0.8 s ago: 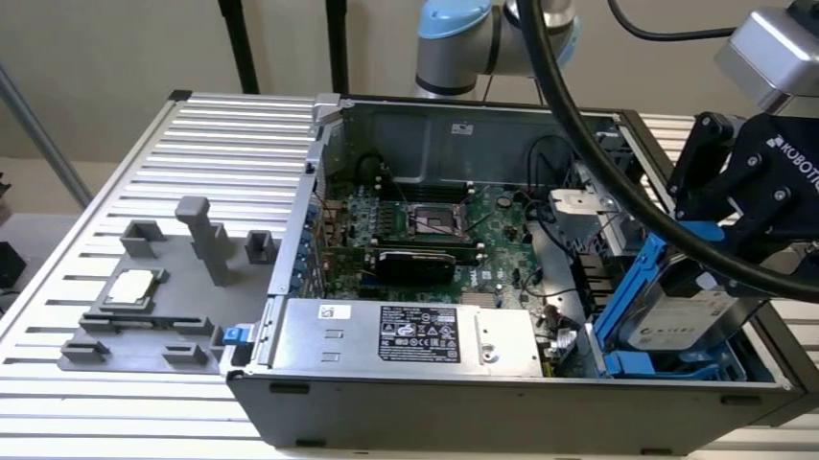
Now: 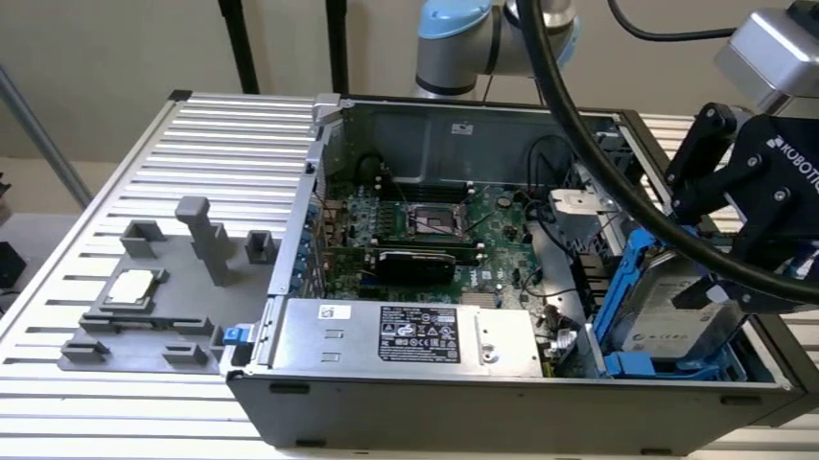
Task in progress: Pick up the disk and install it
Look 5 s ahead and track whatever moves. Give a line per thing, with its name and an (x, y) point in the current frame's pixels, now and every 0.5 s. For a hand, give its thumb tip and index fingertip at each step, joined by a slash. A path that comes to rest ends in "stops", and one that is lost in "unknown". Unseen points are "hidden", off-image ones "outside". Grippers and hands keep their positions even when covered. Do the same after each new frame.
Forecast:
hard disk in blue caddy: (669, 303) (672, 299) (674, 296) (676, 293) (685, 281) (682, 285) (681, 284) (676, 293) (681, 300) (704, 293) (701, 284)
human hand: outside outside outside outside outside outside outside outside (743, 313)/(724, 288) (750, 279)/(728, 244) outside

